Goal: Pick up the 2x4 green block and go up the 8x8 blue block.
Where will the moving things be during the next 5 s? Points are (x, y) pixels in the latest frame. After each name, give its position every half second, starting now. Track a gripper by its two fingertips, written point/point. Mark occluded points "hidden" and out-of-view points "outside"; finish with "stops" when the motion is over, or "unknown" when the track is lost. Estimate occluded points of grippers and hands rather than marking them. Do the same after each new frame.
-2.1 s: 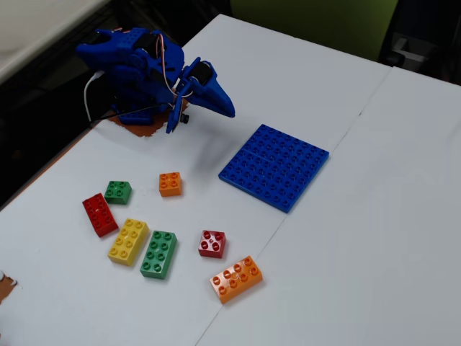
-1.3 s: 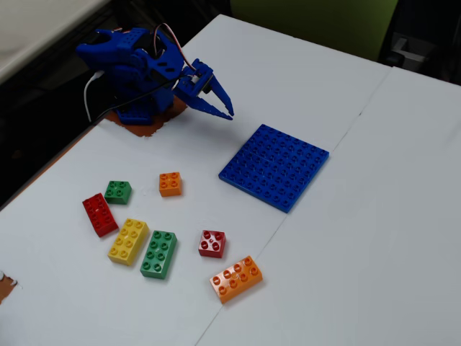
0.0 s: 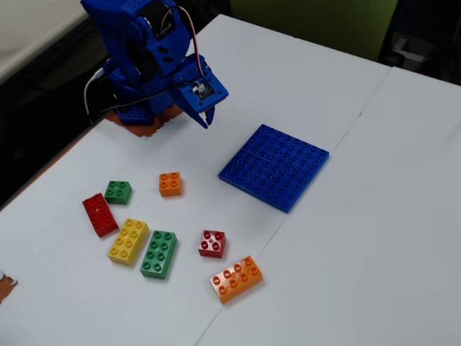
green 2x4 block: (158, 254) (158, 254) (158, 254) (158, 254) (158, 254) (158, 254) (160, 243) (163, 228) (178, 188) (209, 108) (275, 90)
gripper: (208, 128)/(208, 128) (187, 166)/(195, 164) (183, 192)/(201, 189) (155, 226)/(180, 227) (145, 239)/(176, 239) (143, 249)/(170, 250) (145, 257)/(170, 258) (147, 256)/(165, 257) (154, 188)/(174, 183) (187, 114)/(207, 104) (276, 95)/(292, 80)

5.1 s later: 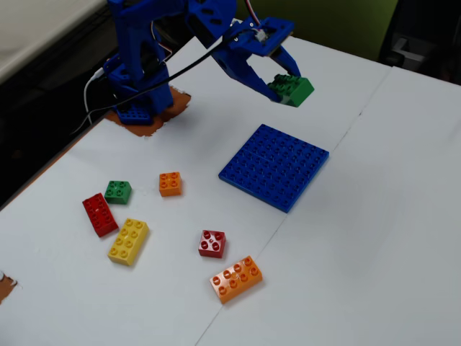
green 2x4 block: (290, 89) (282, 104) (274, 119) (268, 132) (269, 133) (270, 133) (271, 133) (272, 130) (274, 126) (276, 123) (276, 122)
gripper: (282, 105)/(297, 91) (269, 132)/(282, 120) (260, 141)/(273, 129) (262, 142)/(274, 130) (263, 143)/(276, 131) (264, 143)/(276, 131) (264, 143)/(277, 131) (264, 143)/(277, 131) (270, 136)/(281, 124) (273, 131)/(283, 119) (273, 131)/(283, 119)

